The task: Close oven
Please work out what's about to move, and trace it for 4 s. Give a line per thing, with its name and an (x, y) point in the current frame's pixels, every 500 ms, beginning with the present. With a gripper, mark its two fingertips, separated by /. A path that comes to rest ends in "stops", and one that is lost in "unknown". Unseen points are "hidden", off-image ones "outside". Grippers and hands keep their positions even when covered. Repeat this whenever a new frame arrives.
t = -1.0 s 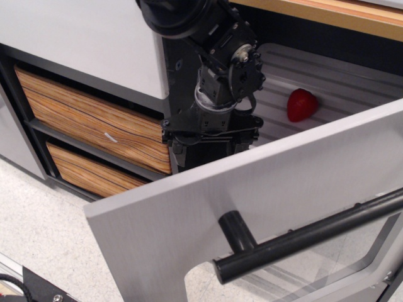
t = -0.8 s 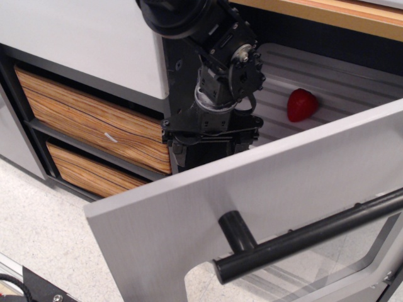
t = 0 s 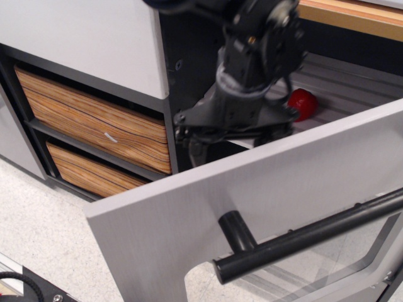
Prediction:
gray oven door with black handle: (271, 238) (271, 238) (272, 240) (270, 236) (267, 231) (265, 174) (278, 135) (283, 131) (283, 131)
black robot gripper: (198, 177)/(268, 172) (245, 147)/(322, 131) (285, 131)/(377, 114) (286, 172)/(376, 156) (287, 213)/(376, 199) (251, 151)/(327, 133) (240, 194)/(317, 193) (249, 196)/(310, 191) (251, 198)/(307, 191)

